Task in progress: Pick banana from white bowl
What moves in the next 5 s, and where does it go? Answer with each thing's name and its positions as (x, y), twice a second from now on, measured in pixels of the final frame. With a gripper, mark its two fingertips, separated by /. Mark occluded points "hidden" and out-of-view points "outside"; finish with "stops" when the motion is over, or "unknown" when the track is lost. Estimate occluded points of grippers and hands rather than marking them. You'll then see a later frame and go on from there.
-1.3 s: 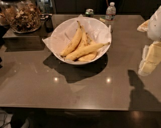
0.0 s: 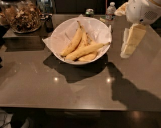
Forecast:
white robot gripper with yellow fingers: (124, 56)/(115, 14) (125, 55)/(117, 12) (119, 54)/(110, 14) (110, 50)/(101, 18) (105, 47)/(99, 23) (103, 49)/(97, 24) (100, 50)/(95, 26) (99, 51)/(95, 30) (98, 51)/(95, 33) (97, 52)/(95, 36) (96, 53)/(95, 39)

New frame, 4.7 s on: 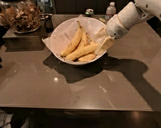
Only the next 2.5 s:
yellow banana: (85, 51) (85, 50) (85, 49) (84, 49) (83, 48) (83, 47)
white robot gripper with yellow fingers: (97, 53)/(95, 37) (95, 52)/(94, 40) (94, 50)/(93, 42) (94, 50)/(93, 42) (94, 47)/(93, 39) (95, 45)/(93, 37)

